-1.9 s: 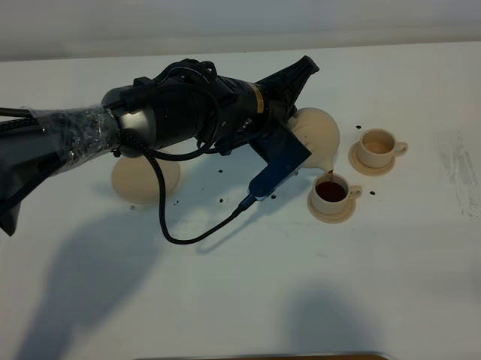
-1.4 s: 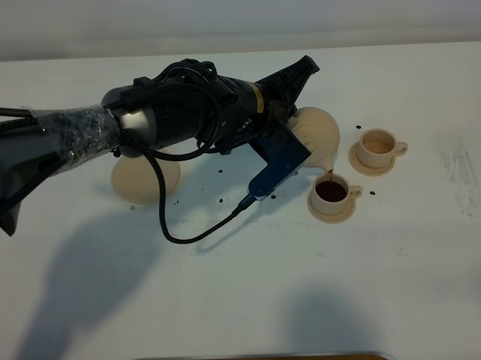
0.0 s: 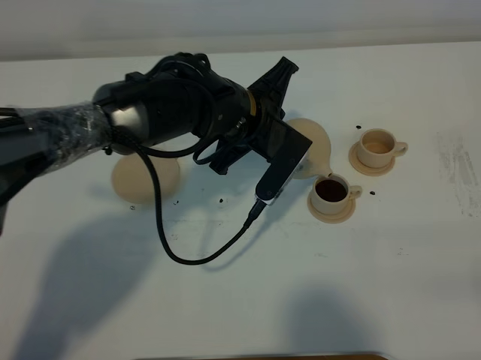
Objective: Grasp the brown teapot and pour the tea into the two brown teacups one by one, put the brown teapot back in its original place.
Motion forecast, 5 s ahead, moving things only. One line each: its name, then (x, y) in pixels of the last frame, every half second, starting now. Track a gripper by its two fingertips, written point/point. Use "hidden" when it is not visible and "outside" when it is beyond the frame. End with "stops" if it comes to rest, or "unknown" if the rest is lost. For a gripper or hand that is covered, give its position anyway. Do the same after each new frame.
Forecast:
brown teapot: (305, 148) (292, 156) (266, 188) (268, 198) (273, 190) (287, 126) (302, 113) (320, 115) (330, 112) (343, 107) (343, 110)
black robot gripper: (276, 142)/(282, 131) (258, 158)/(259, 146) (243, 201)/(236, 192) (246, 212)/(239, 204) (251, 204)/(244, 196) (263, 137)/(256, 128) (275, 121)/(271, 111) (290, 119)/(289, 108) (299, 113)/(300, 102) (311, 104)/(314, 94) (313, 103)/(318, 93)

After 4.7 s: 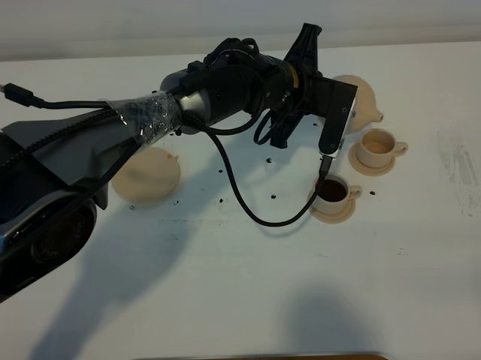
brown teapot: (349, 104) (346, 110) (350, 109) (351, 105) (355, 103) (356, 103) (357, 103) (359, 101) (362, 98) stops
black robot gripper: (317, 101)/(321, 90) (317, 103)/(322, 93) (323, 100)/(329, 90) (326, 96)/(333, 86) (331, 94)/(337, 84) (333, 93)/(340, 84) (335, 93)/(343, 84) (338, 90)/(346, 81) (341, 88)/(349, 79) stops

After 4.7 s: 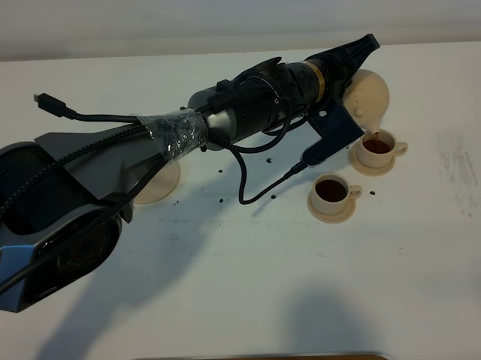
brown teapot: (364, 99) (362, 96) (364, 96) (369, 97) (367, 96) (367, 96) (365, 100) (359, 104) (347, 90) (322, 99) (311, 110)
black robot gripper: (343, 88)/(350, 79) (342, 86)/(350, 77) (343, 86)/(352, 77) (348, 88)/(357, 79) (347, 86)/(357, 79) (347, 86)/(357, 79) (345, 89)/(354, 81) (340, 92)/(347, 83) (321, 84)/(327, 74) (297, 107)/(294, 98) (290, 126)/(282, 118)

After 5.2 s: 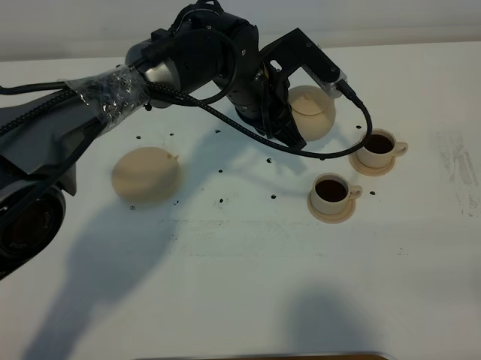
brown teapot: (309, 113) (306, 140) (261, 134) (216, 127) (183, 133) (162, 151) (142, 170) stops
black robot gripper: (290, 131)/(281, 124) (284, 157)/(275, 150) (239, 153)/(230, 145) (195, 148)/(186, 140) (163, 155)/(154, 148) (143, 176)/(134, 170) (123, 197)/(114, 192) (121, 198)/(112, 193) (122, 197)/(95, 188) (57, 162)/(29, 156) outside

